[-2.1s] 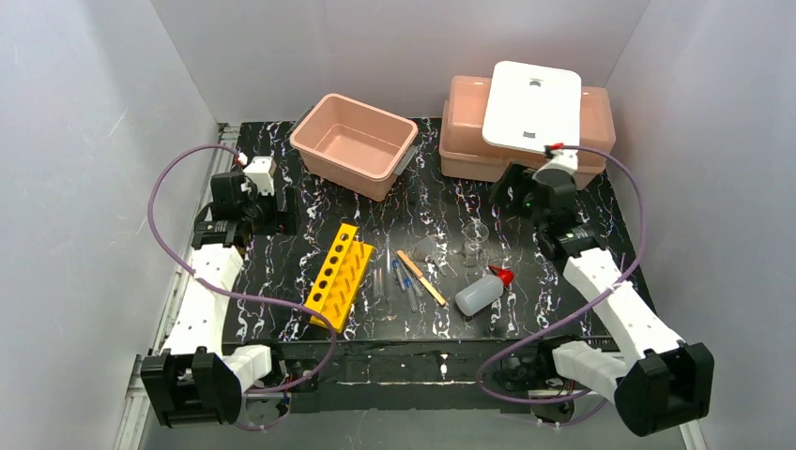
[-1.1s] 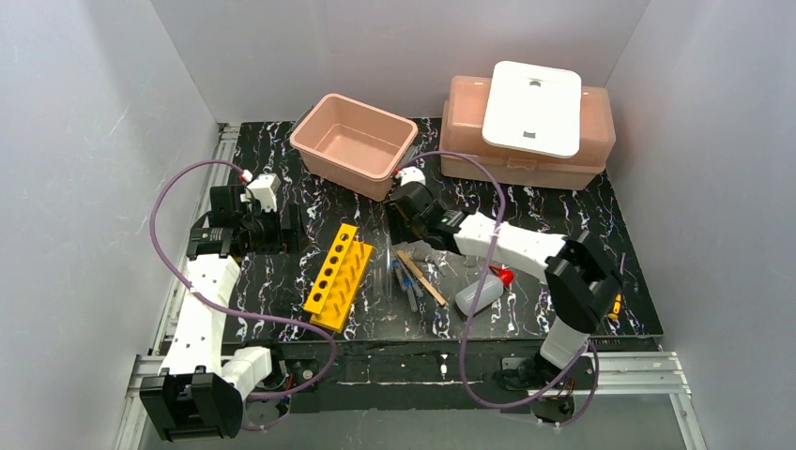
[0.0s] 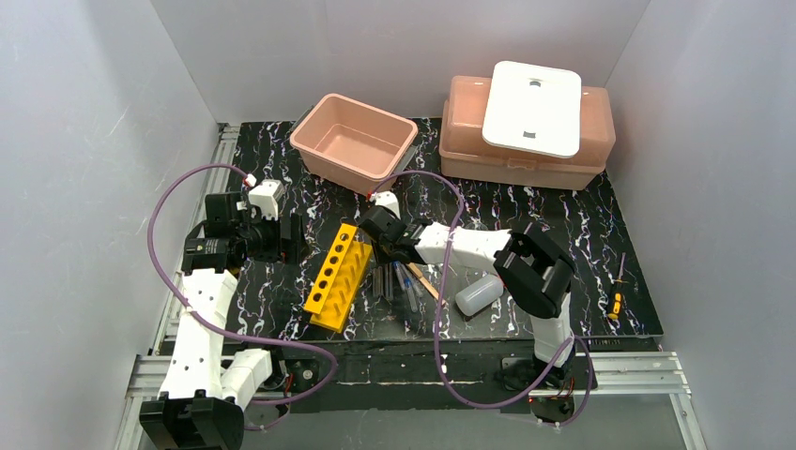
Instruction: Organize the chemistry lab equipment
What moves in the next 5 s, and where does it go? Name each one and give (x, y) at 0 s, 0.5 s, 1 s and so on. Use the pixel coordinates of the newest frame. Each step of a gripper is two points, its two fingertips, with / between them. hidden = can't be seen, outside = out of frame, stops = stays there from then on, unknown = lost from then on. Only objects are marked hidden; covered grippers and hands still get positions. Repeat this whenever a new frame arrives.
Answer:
long glass test tube: (388, 265) (388, 265) (387, 259) (376, 238) (340, 214) (325, 205) (316, 199) (316, 204) (316, 214) (318, 220) (320, 227)
robot's left gripper: (278, 242)/(311, 250) (278, 241)/(311, 250) (279, 240)/(311, 249) (294, 231)/(323, 242) (319, 217)/(335, 247) (322, 221)/(335, 250) (323, 211)/(333, 239) (329, 227)/(330, 231) (327, 235)/(329, 240) (328, 237)/(330, 242) (331, 251)/(333, 257)
robot's right gripper: (380, 252)/(392, 250) (381, 254)/(390, 252) (383, 251)/(391, 249) (371, 199)/(379, 197) (324, 208)/(331, 203) (313, 192)/(320, 186) (306, 196)/(312, 189) (308, 201)/(315, 192) (322, 223)/(336, 192) (320, 237)/(327, 208) (314, 238)/(318, 220)

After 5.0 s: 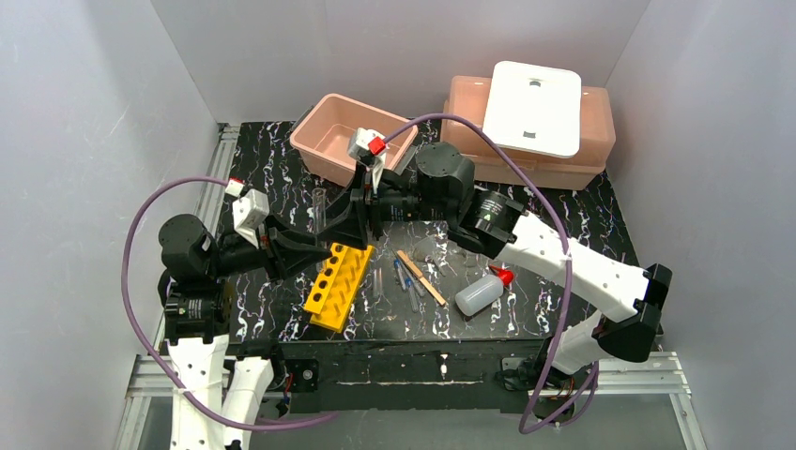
long glass test tube: (320, 226) (323, 231) (362, 234) (401, 236) (406, 236) (407, 236) (409, 238) (410, 240) (391, 240) (333, 239) (324, 239)
robot's left gripper: (330, 246)/(332, 251) (332, 253)/(333, 259) (315, 230)/(335, 259) (317, 247)/(338, 270) (319, 254)/(340, 278) (324, 257)/(337, 275) (331, 254)/(340, 271) (337, 237)/(347, 269) (309, 190)/(331, 223) (261, 226)/(295, 242) (259, 224)/(294, 237)
robot's right gripper: (316, 236)/(322, 215) (313, 234)/(314, 229) (355, 228)/(358, 222) (399, 230)/(403, 224) (402, 230)/(406, 225) (402, 228)/(406, 223) (405, 234)/(409, 229) (408, 232)/(412, 227) (371, 224)/(374, 219) (319, 238)/(321, 232) (315, 232)/(317, 226)

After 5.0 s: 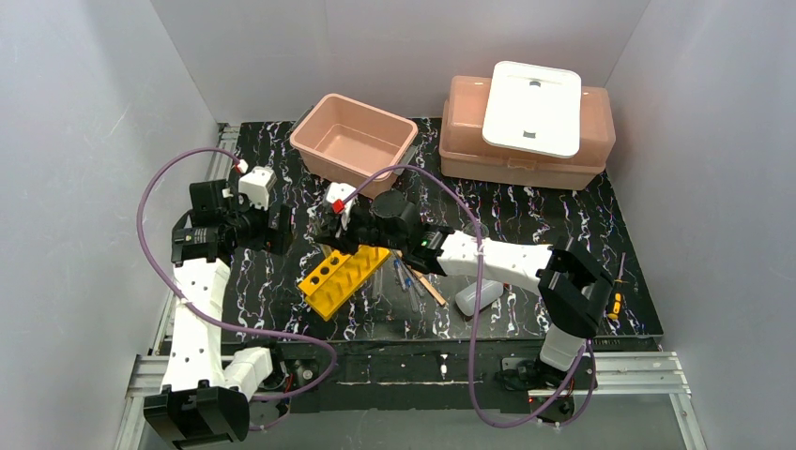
long glass test tube: (323, 239) (327, 239) (329, 240) (331, 241) (333, 247) (336, 251) (337, 254) stops
robot's left gripper: (259, 225)/(294, 237) (260, 224)/(294, 237) (259, 224)/(294, 237) (259, 223)/(294, 236) (260, 224)/(294, 237) (261, 226)/(295, 238) (262, 231)/(296, 243) (262, 231)/(296, 244) (262, 232)/(296, 246) (265, 234)/(298, 250) (290, 268)/(313, 293)
robot's right gripper: (315, 235)/(317, 229) (318, 232)/(320, 226) (319, 233)/(321, 227) (320, 233)/(322, 228) (322, 235)/(325, 230) (327, 246)/(330, 240) (330, 250)/(333, 245) (332, 254)/(335, 249) (333, 259)/(340, 247) (331, 266)/(347, 239) (360, 257)/(379, 231)

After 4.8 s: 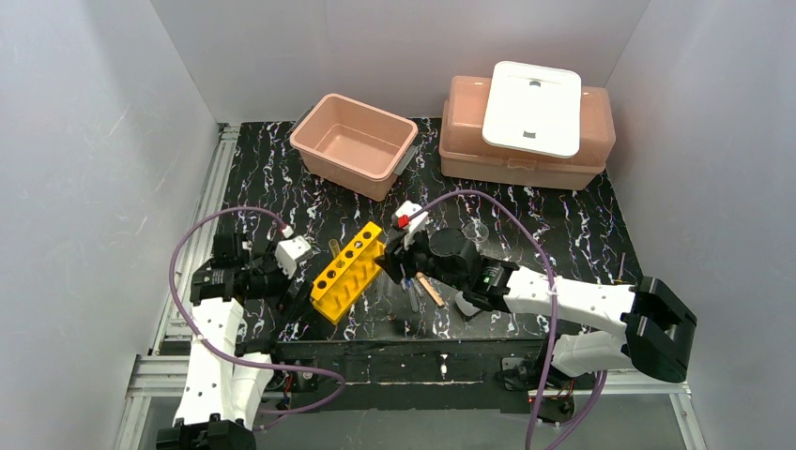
yellow test tube rack: (348, 272) (354, 266) (355, 258) stops
long glass test tube: (340, 259) (344, 255) (347, 245) stops
short glass test tube: (381, 285) (381, 285) (381, 285) (381, 285) (381, 285) (381, 285) (380, 284) (378, 278) (365, 258) (337, 227) (320, 226)
robot's left gripper: (294, 277)/(314, 304) (298, 269)/(317, 298) (286, 247)/(311, 271) (273, 232)/(302, 253) (265, 228)/(297, 247) (266, 231)/(298, 250) (266, 229)/(299, 247) (270, 230)/(302, 248) (302, 232)/(326, 262) (322, 227)/(335, 271) (329, 227)/(334, 258)
robot's right gripper: (374, 259)/(390, 242) (388, 284)/(403, 274) (388, 283)/(404, 273) (387, 285)/(399, 277) (371, 284)/(382, 278) (373, 288)/(385, 282) (375, 285)/(380, 282) (376, 284)/(379, 281) (361, 253)/(364, 250) (337, 227)/(338, 223) (320, 235)/(321, 231)

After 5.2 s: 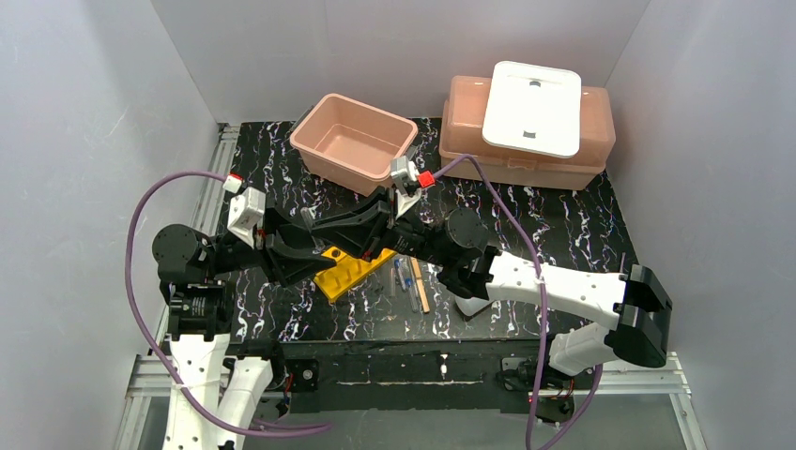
short glass test tube: (312, 225) (311, 225) (312, 227) (313, 230) (315, 232) (317, 234) (329, 237) (344, 245) (342, 257) stops
robot's left gripper: (335, 244)/(336, 261) (335, 242)/(336, 246) (334, 241)/(335, 245) (334, 244)/(335, 248) (337, 246)/(337, 250) (338, 249)/(339, 253) (333, 229)/(343, 267) (303, 222)/(331, 250) (291, 229)/(324, 246) stops
robot's right gripper: (313, 228)/(314, 223) (312, 228)/(313, 223) (319, 230)/(327, 199) (334, 245)/(328, 211) (321, 240)/(315, 212) (308, 238)/(305, 226) (308, 234)/(307, 228) (341, 248)/(343, 243) (333, 257)/(335, 253) stops

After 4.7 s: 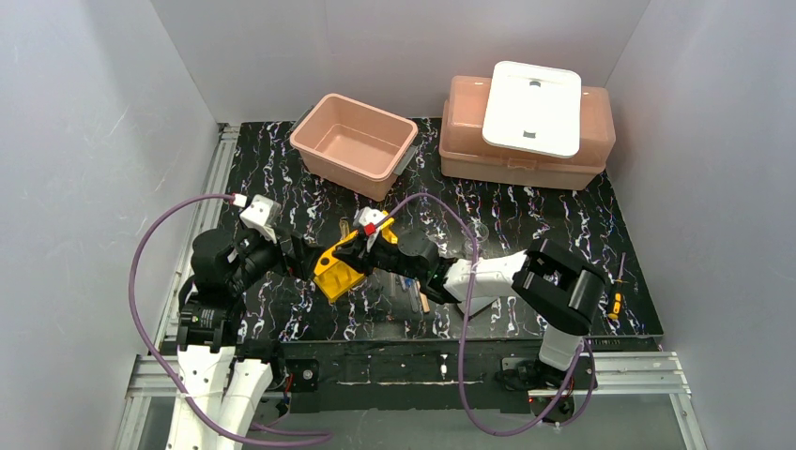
short glass test tube: (341, 251) (341, 251) (342, 251) (344, 252) (349, 251) (355, 248) stops
robot's left gripper: (292, 228)/(325, 246) (293, 229)/(325, 247) (293, 229)/(325, 247) (293, 229)/(325, 248) (293, 228)/(325, 247) (293, 228)/(325, 247) (287, 226)/(321, 244) (276, 222)/(312, 236) stops
robot's right gripper: (333, 252)/(335, 248) (334, 253)/(337, 248) (335, 254)/(338, 249) (336, 257)/(339, 252) (336, 258)/(339, 252) (334, 272)/(352, 241) (364, 271)/(389, 249) (384, 281)/(401, 274) (386, 280)/(399, 277) (383, 277)/(395, 274) (392, 273)/(392, 273)

